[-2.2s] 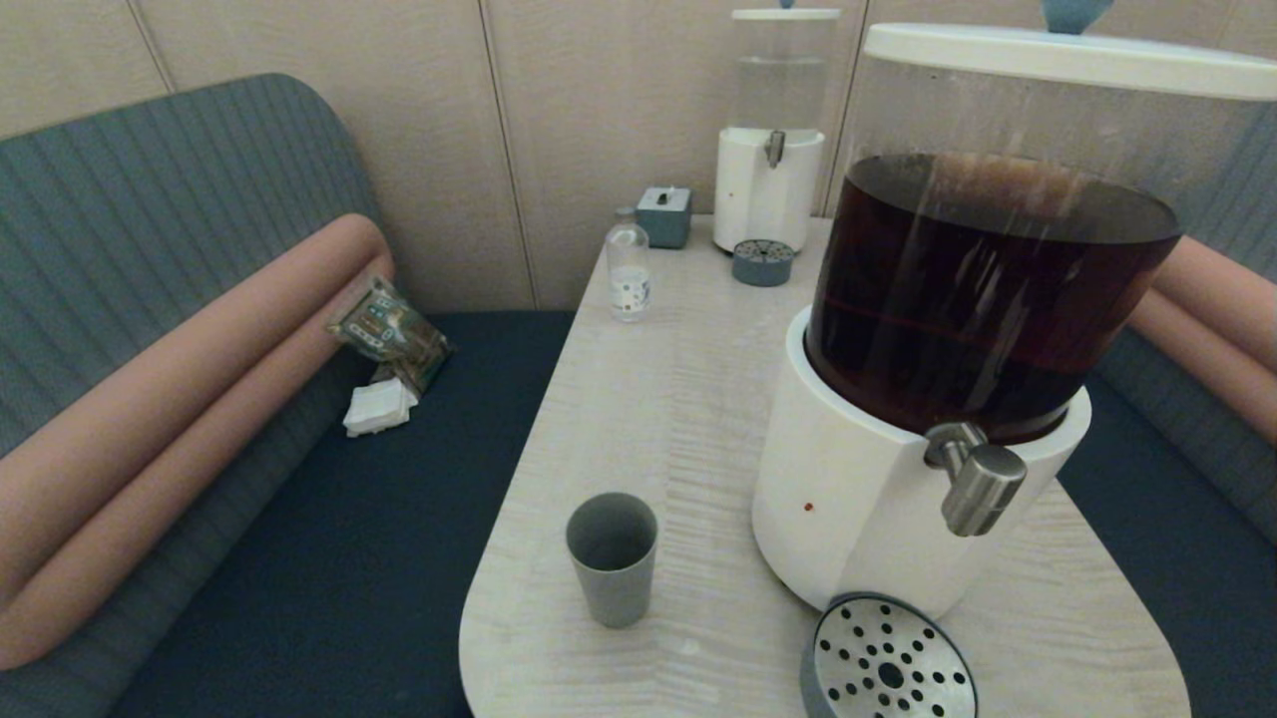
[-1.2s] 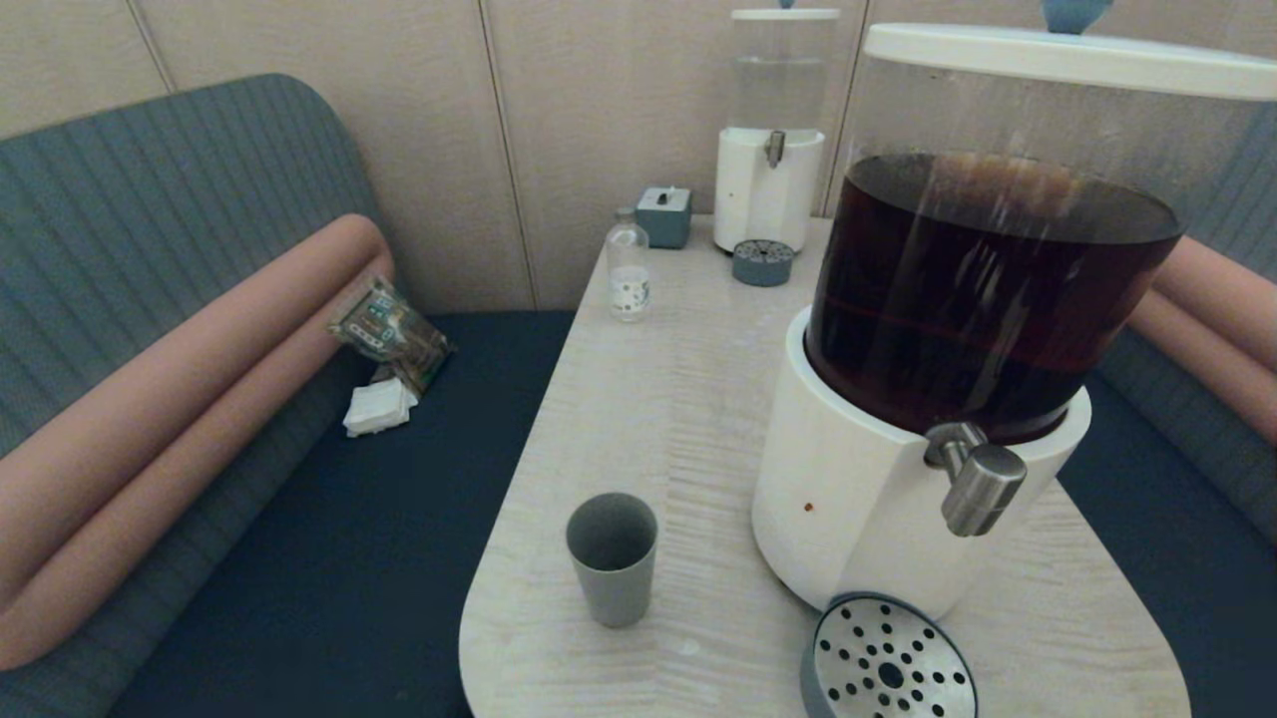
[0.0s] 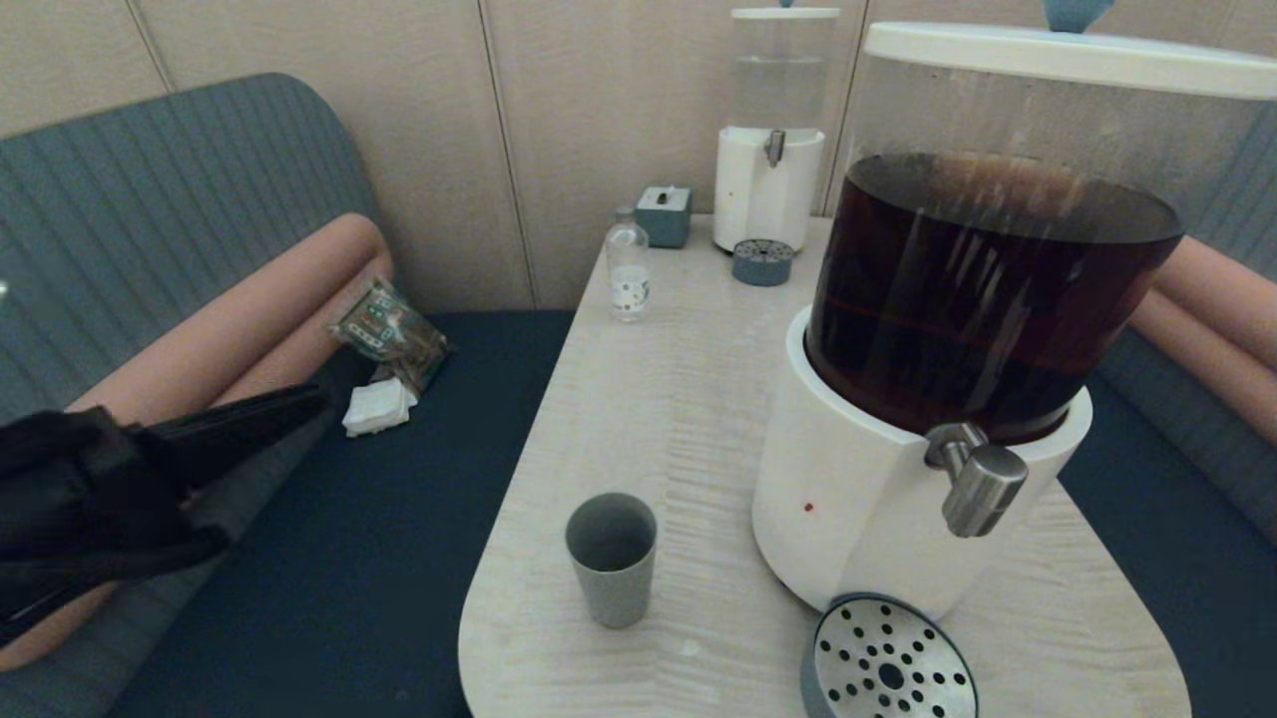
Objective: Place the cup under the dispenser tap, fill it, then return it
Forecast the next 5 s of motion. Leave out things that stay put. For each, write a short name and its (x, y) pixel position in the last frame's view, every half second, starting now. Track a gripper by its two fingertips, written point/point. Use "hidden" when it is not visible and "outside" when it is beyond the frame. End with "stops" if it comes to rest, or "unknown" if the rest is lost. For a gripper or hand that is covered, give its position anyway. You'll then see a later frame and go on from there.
robot's left gripper: (312, 387)/(314, 388) (424, 413)/(425, 414) (472, 506)/(495, 537) (443, 540)/(476, 611) (479, 546)/(503, 635) (529, 524)/(551, 610) (564, 525)/(586, 610) (596, 527)/(621, 613) (620, 528)/(649, 611) (624, 522)/(654, 595) (634, 544)/(653, 595)

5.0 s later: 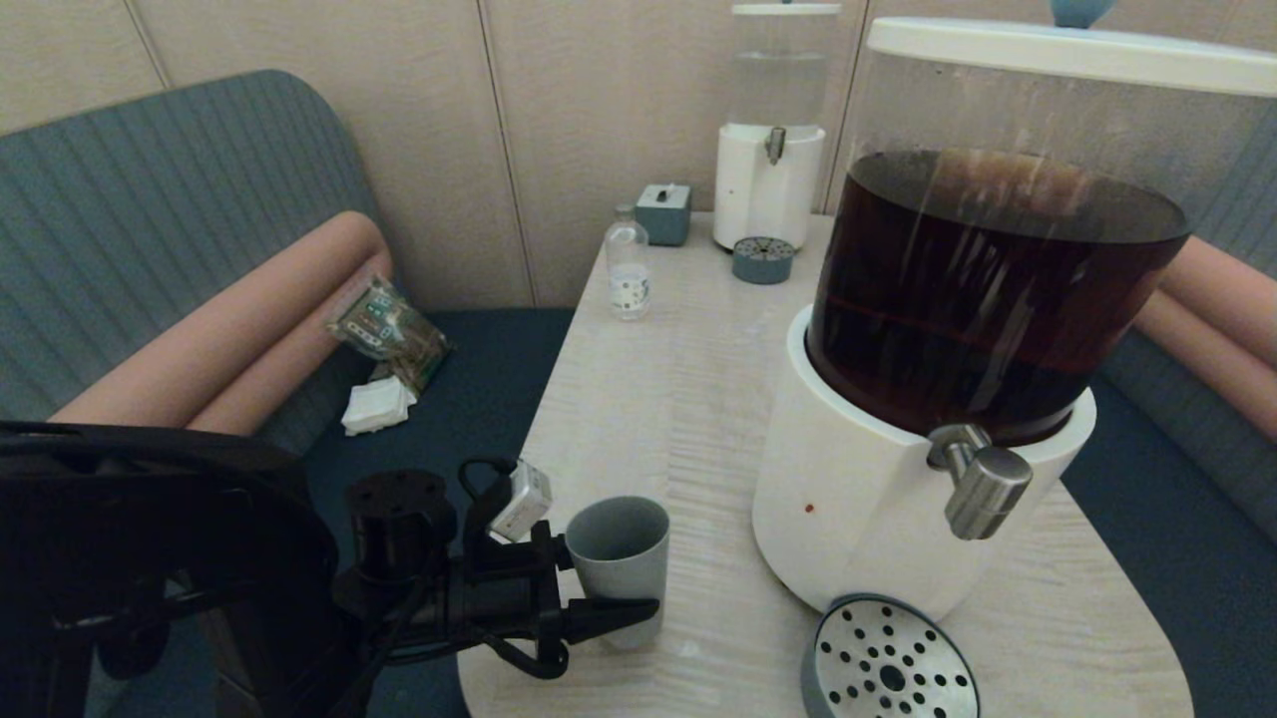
grey plastic cup: (620, 568) (686, 576) (752, 583) (818, 589) (865, 581) (880, 597) (884, 595) (888, 597) (916, 602) (920, 614) (920, 614)
robot's left gripper: (634, 544)/(653, 595) (695, 541)/(722, 611) (782, 567)/(828, 653) (815, 561)/(862, 634) (862, 554)/(915, 622) (871, 574)/(922, 641) (876, 570)/(926, 635) (874, 573)/(924, 638) (868, 569)/(931, 652) (863, 564)/(937, 663) (848, 572)/(927, 677)

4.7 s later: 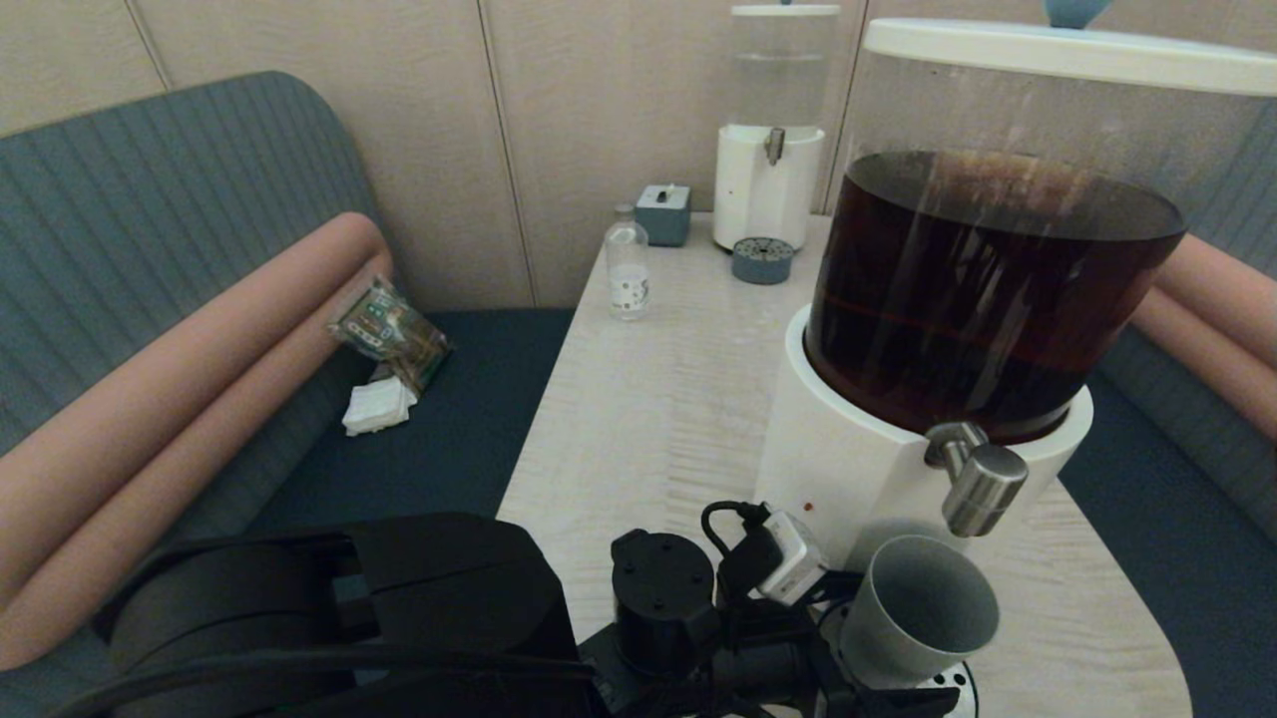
robot's left gripper: (859, 565)/(935, 665) (845, 572)/(925, 680) (825, 571)/(907, 685) (780, 571)/(858, 684) (670, 572)/(727, 674) (441, 452)/(442, 453) (152, 384)/(153, 384) outside outside outside outside

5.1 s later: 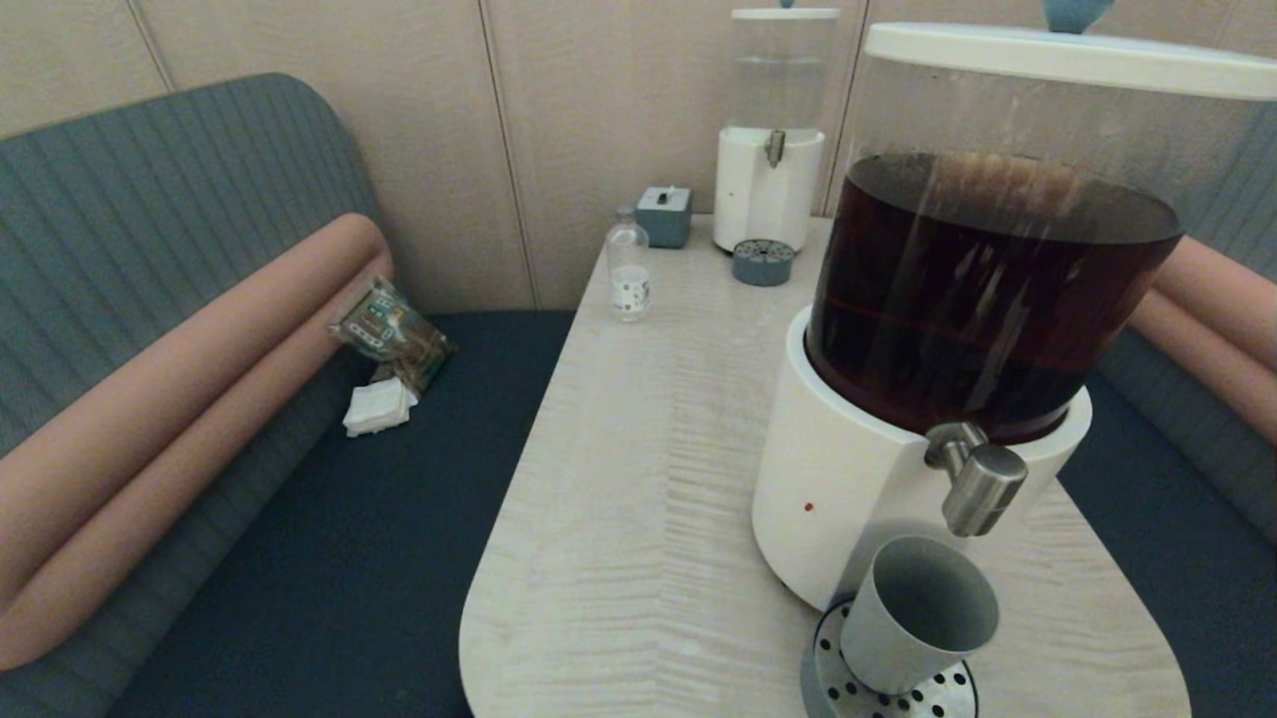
robot's right gripper: outside outside outside outside outside outside (1165, 461)/(1165, 459) (1155, 476)/(1155, 474) (1140, 450)/(1141, 448) (1100, 435)/(1101, 433) (1037, 433)/(1039, 431)

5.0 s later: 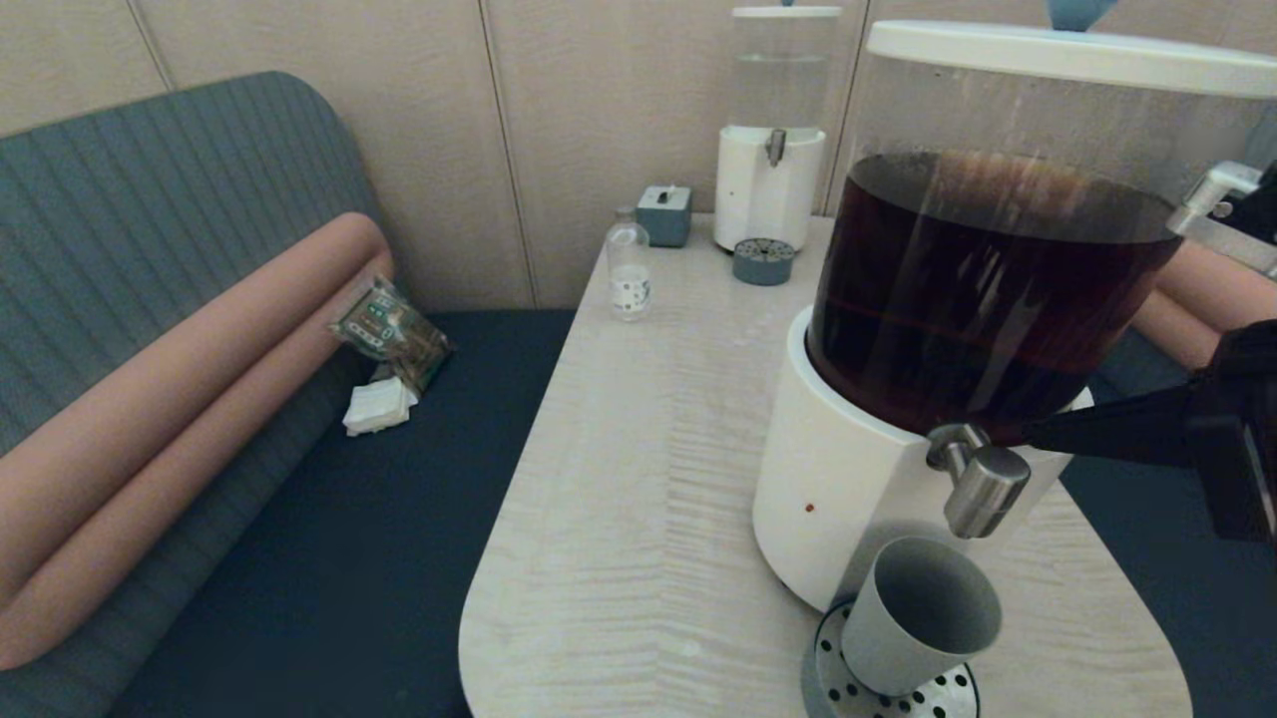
robot's right gripper: (1037, 433)/(1039, 431) (1010, 441)/(1012, 439) (992, 435)/(994, 434) (978, 424)/(980, 423) (969, 435)/(970, 433) (958, 435)/(959, 433) (946, 431)/(947, 429) (919, 416)/(921, 415) (914, 422)/(916, 421) (927, 430)/(928, 429) (964, 437)/(966, 436)

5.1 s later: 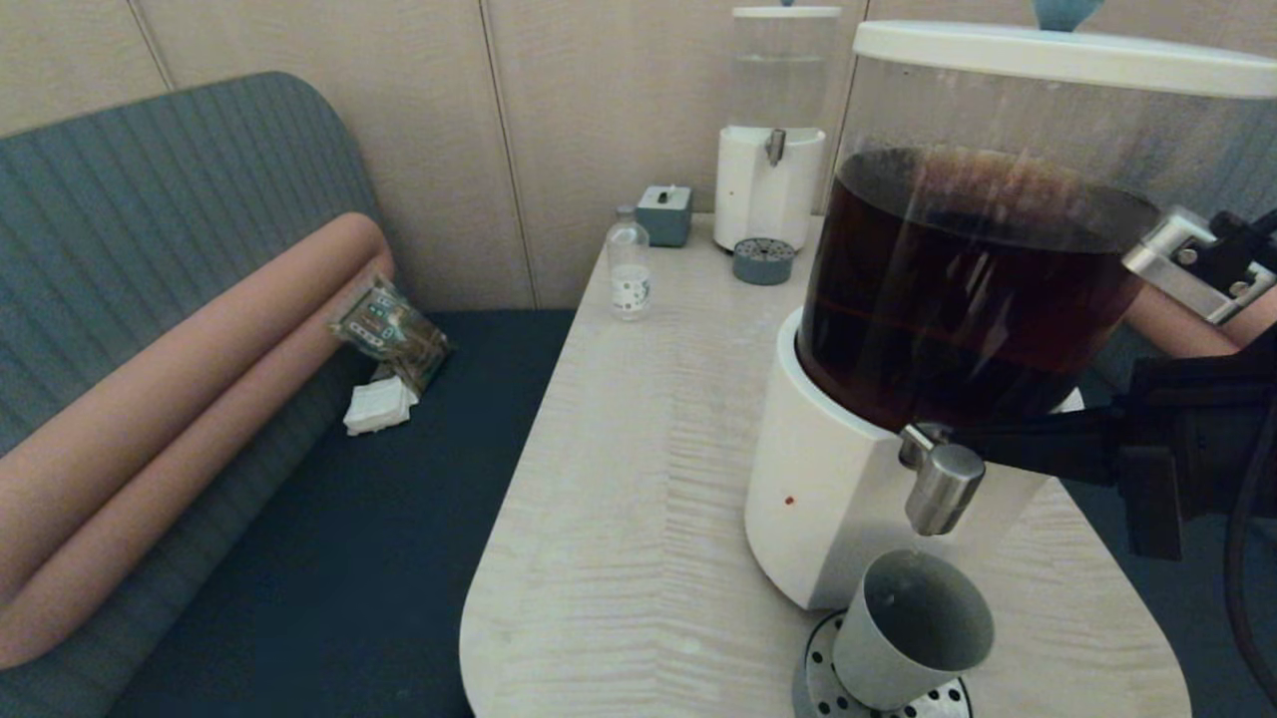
robot's right gripper: (972, 439)/(973, 437) (1090, 449)/(1092, 447) (1269, 530)/(1270, 528) outside outside outside outside outside outside stops

